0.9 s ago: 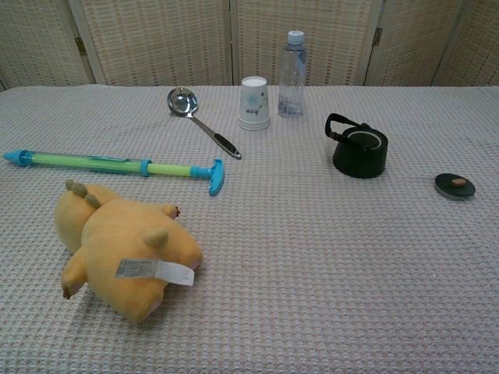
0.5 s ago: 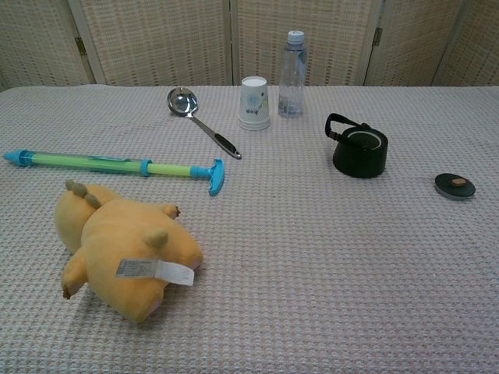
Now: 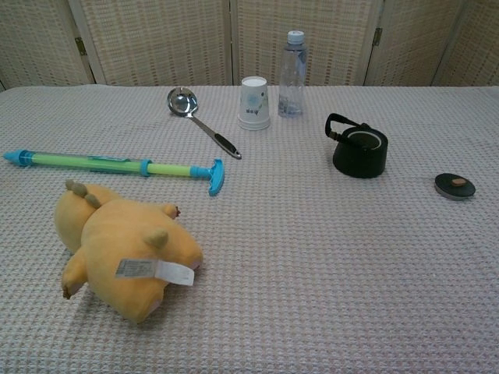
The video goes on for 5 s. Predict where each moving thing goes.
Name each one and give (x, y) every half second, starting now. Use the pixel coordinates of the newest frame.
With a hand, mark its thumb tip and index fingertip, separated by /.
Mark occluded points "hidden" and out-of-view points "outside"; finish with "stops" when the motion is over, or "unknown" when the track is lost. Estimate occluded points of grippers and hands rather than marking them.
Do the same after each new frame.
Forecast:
black teapot lid with wooden knob: (455, 186) (455, 186) (455, 186) (455, 186) (455, 186) (456, 188) (456, 188) (443, 166) (410, 129) (380, 127) (368, 135)
right robot hand: outside outside (489, 168)/(461, 132) (467, 199)/(437, 157) (464, 208)/(436, 171) (461, 207)/(437, 175) (457, 203)/(437, 177) (441, 178)/(423, 154) (408, 141)/(391, 119) (378, 138)/(363, 117) (368, 141)/(347, 109)

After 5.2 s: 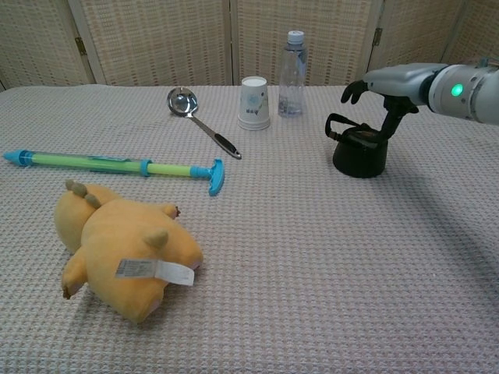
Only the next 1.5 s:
right robot hand: (368, 140)/(343, 101) (386, 150)/(352, 114) (383, 164)/(346, 129) (426, 132)/(391, 88)

